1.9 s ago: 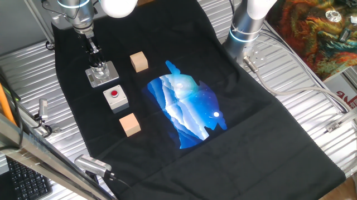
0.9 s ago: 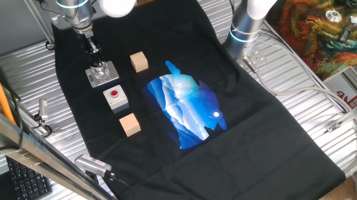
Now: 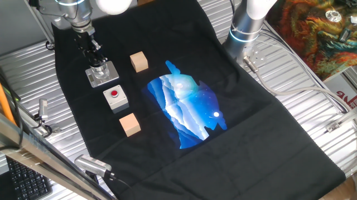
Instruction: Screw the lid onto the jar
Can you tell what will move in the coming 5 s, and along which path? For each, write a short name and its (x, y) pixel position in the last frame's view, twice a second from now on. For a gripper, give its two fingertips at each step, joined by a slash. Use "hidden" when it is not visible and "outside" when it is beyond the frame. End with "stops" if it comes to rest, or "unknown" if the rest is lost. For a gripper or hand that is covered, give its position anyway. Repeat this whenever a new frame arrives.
robot gripper: (103, 63)/(91, 56) (104, 61)/(90, 58) (105, 59)/(90, 61) (105, 57)/(90, 62) stops

